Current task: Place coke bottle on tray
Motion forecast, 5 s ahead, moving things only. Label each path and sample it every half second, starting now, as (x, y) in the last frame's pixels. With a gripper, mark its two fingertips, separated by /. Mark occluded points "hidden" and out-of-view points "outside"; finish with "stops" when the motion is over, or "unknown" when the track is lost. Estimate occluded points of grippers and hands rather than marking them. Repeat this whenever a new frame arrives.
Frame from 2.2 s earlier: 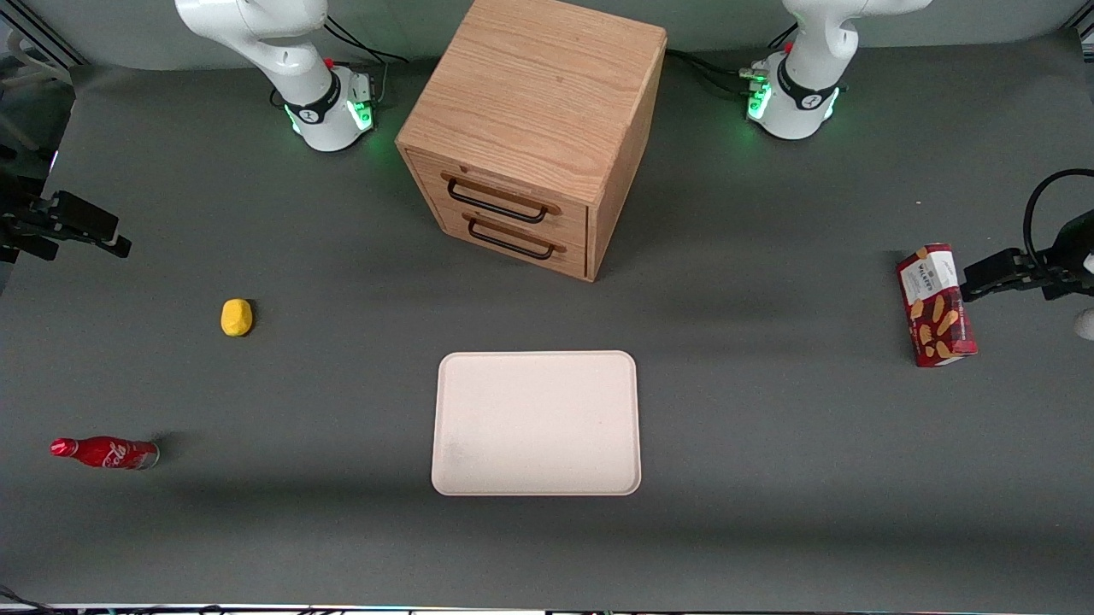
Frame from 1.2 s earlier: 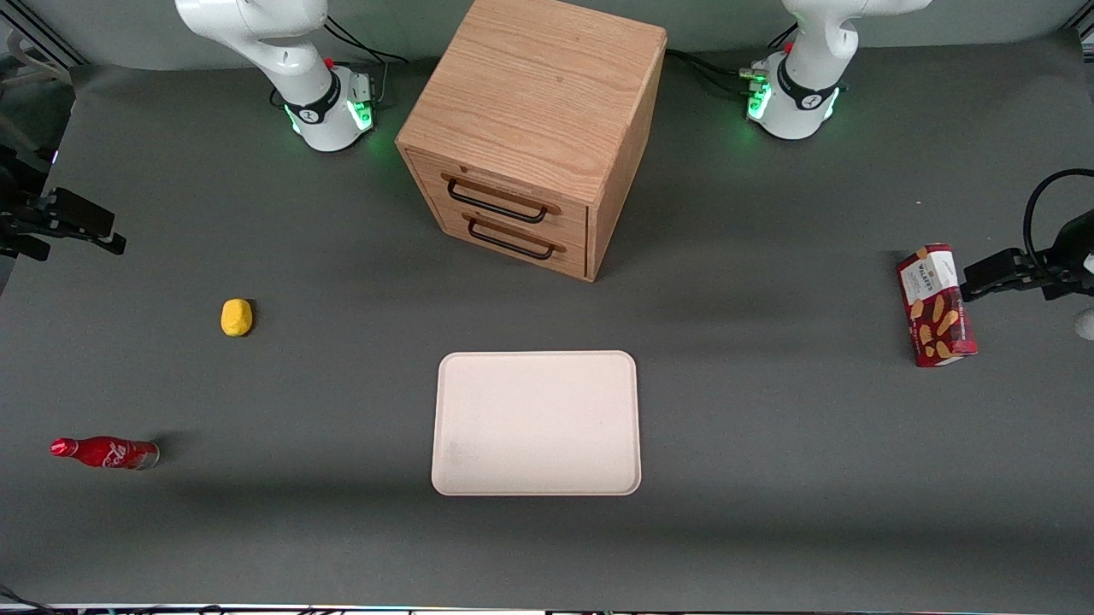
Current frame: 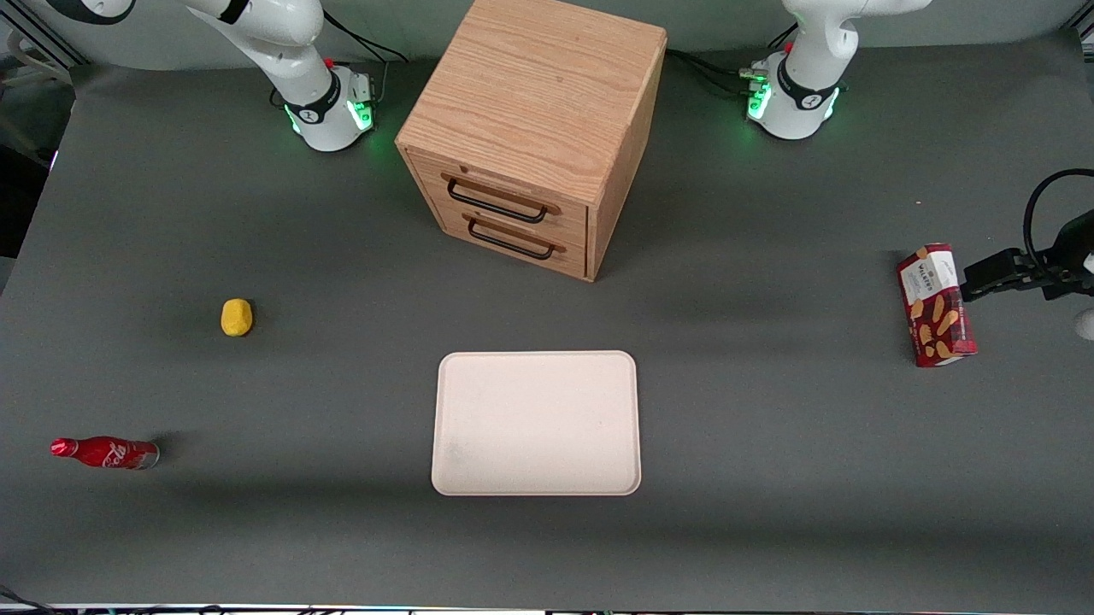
red coke bottle: (109, 453) (109, 453) (109, 453) (109, 453) (109, 453) (109, 453) (109, 453) (107, 453) (104, 454) (75, 414) (30, 351)
gripper: outside outside outside outside outside/(54, 423) (18, 453)/(73, 439) (32, 455)/(85, 441) (51, 450)/(71, 444) (52, 450)/(70, 444) (11, 430)/(33, 423) outside

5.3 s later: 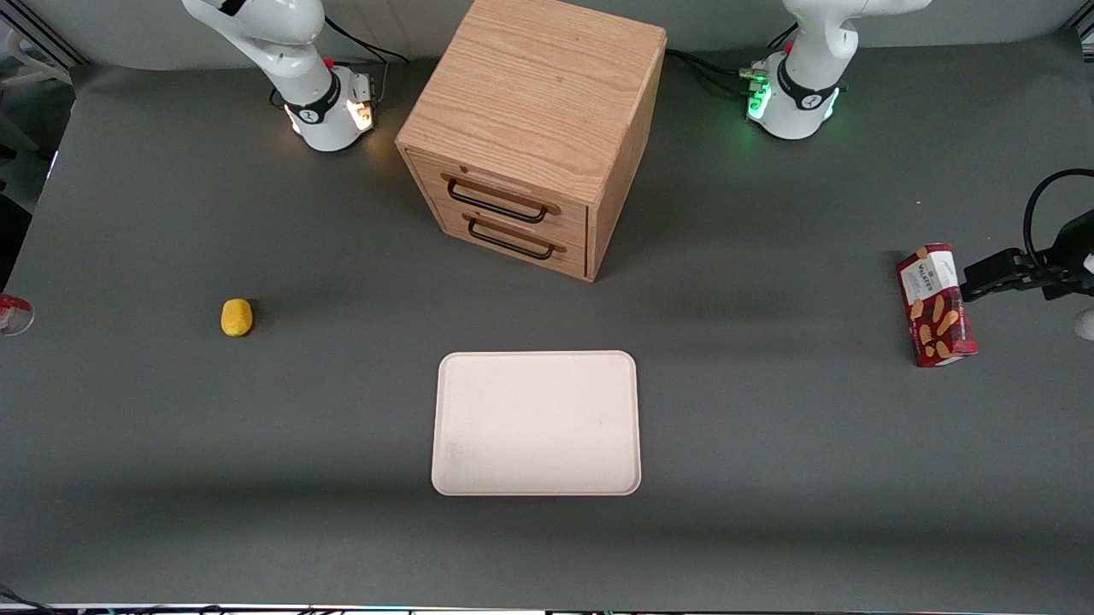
red coke bottle: (3, 313) (108, 319) (320, 349) (388, 363) (440, 378) (448, 400) (456, 421) stops
gripper: outside (37, 297)/(64, 292) (271, 328)/(294, 329) (406, 327)/(426, 333) (406, 368)/(426, 374) (422, 406)/(440, 410) (430, 414)/(447, 418) (421, 414)/(458, 422) (337, 349)/(399, 365) (192, 270)/(264, 279) (51, 253)/(126, 252)

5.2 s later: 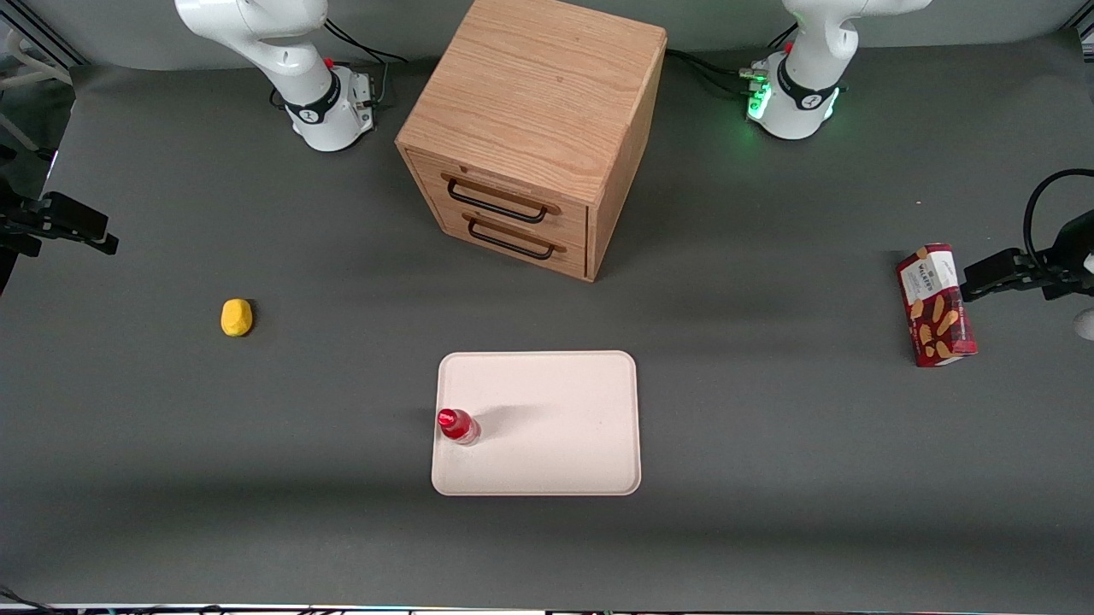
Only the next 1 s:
gripper: (45, 251)/(115, 249) (65, 279)/(132, 277) (64, 294)/(133, 290)

